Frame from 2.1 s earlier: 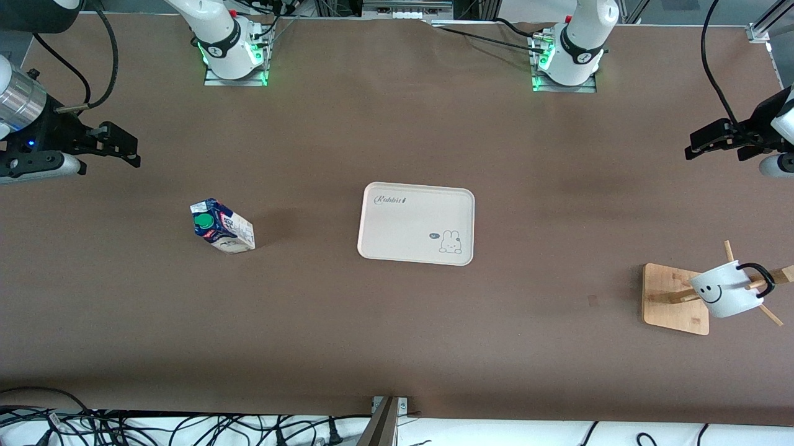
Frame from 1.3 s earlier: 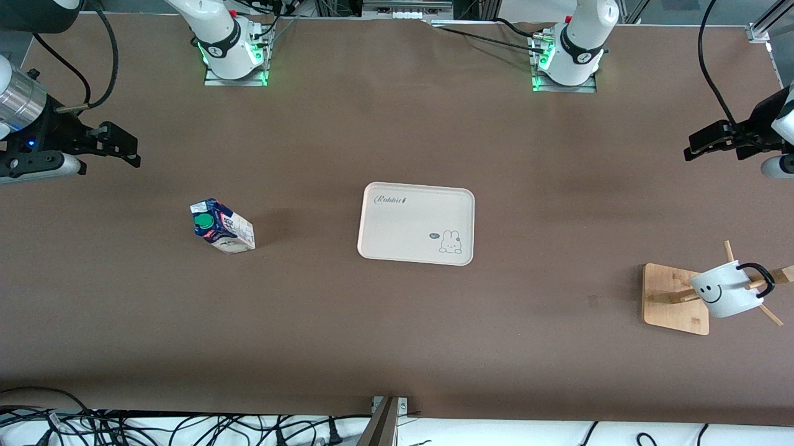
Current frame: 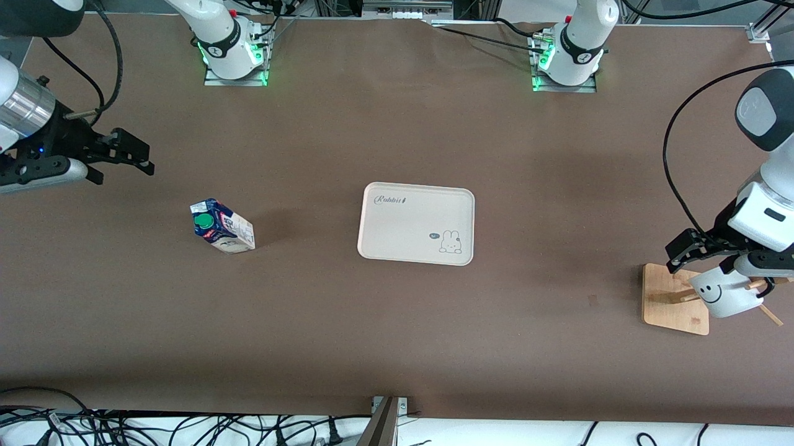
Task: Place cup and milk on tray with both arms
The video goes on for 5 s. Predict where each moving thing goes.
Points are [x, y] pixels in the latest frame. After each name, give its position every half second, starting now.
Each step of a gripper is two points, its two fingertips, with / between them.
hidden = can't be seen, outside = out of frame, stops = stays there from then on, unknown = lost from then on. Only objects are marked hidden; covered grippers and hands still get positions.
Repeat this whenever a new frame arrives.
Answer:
blue and white milk carton: [223, 227] [223, 227] [223, 227] [223, 227] [223, 227] [223, 227] [283, 221] [342, 216] [361, 211] [376, 207] [376, 207]
robot's left gripper: [670, 269]/[719, 270] [669, 298]/[717, 299] [659, 278]/[706, 278] [662, 243]/[709, 243] [662, 245]/[707, 244] [658, 246]/[701, 245] [667, 248]/[707, 244] [658, 256]/[697, 252] [663, 270]/[705, 268] [669, 280]/[711, 278] [674, 284]/[718, 282]
robot's right gripper: [103, 179]/[150, 171] [130, 204]/[172, 198] [172, 222]/[211, 213] [188, 230]/[226, 219] [191, 222]/[226, 213] [201, 220]/[221, 214] [223, 217]/[244, 214] [328, 197]/[350, 196] [356, 191]/[377, 193] [366, 190]/[386, 192] [364, 190]/[389, 192]

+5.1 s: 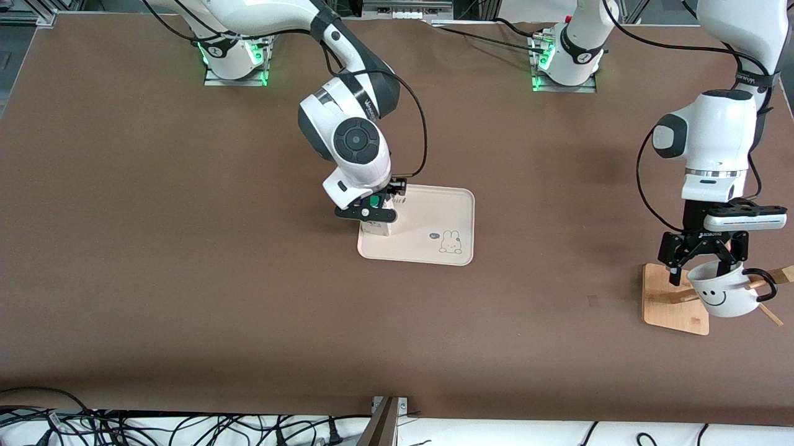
white smiley cup with black handle: [728, 290] [730, 286] [731, 285] [732, 287] [733, 290] [729, 288] [725, 285] [694, 280] [652, 273] [623, 242] [602, 215]
robot's left gripper: [676, 285]/[720, 283] [690, 287]/[734, 283] [696, 287]/[739, 283] [708, 291]/[719, 290] [705, 289]/[709, 289] [694, 284]/[698, 284] [696, 280]/[700, 280] [670, 279]/[673, 279] [624, 263]/[627, 263] [599, 227]/[603, 227] [574, 195]/[577, 195]
robot's right gripper: [362, 190]/[390, 193] [347, 194]/[385, 199] [261, 182]/[306, 187] [179, 174]/[225, 172] [111, 171]/[157, 165] [107, 154]/[156, 147] [95, 158]/[146, 152] stops

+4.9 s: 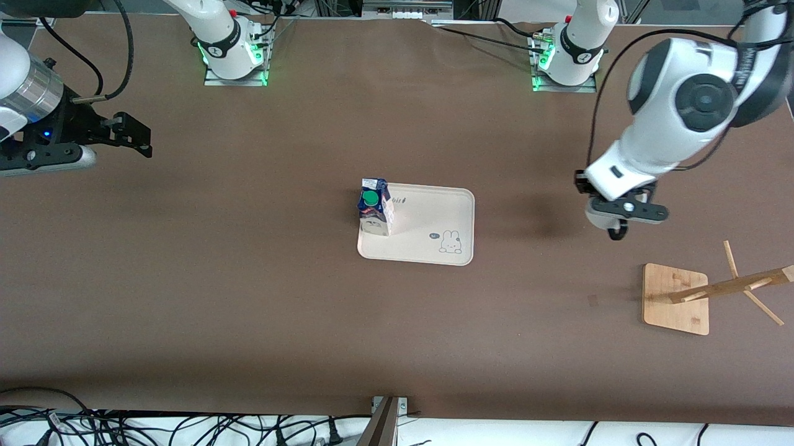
white smiley cup with black handle: [608, 216] [565, 213] [523, 213] [488, 216] [461, 218] [453, 218] [451, 220] stops
robot's left gripper: [588, 197]/[591, 197] [537, 198]/[540, 199] [497, 197]/[500, 198] [454, 197]/[457, 198] [438, 206]/[440, 206] [432, 205]/[435, 206] [430, 210]/[433, 211] [431, 212]/[434, 213] [430, 215]/[432, 216] [420, 214]/[439, 221] [432, 206]/[465, 217]

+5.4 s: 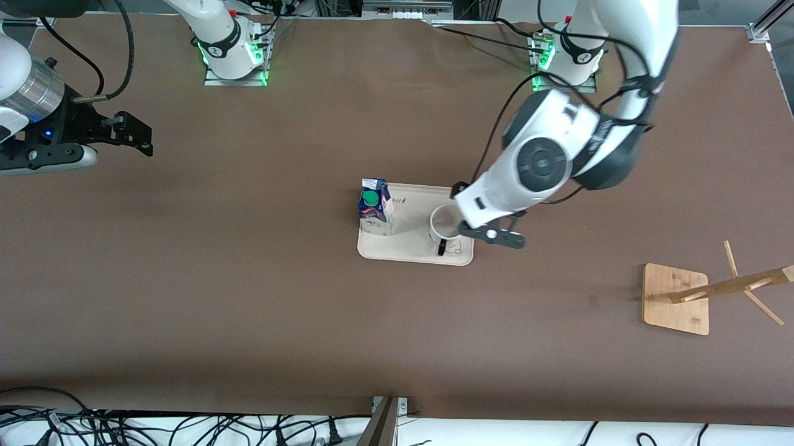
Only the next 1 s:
robot's left gripper: [461, 199]/[499, 210] [568, 190]/[615, 193] [644, 191]/[696, 186]

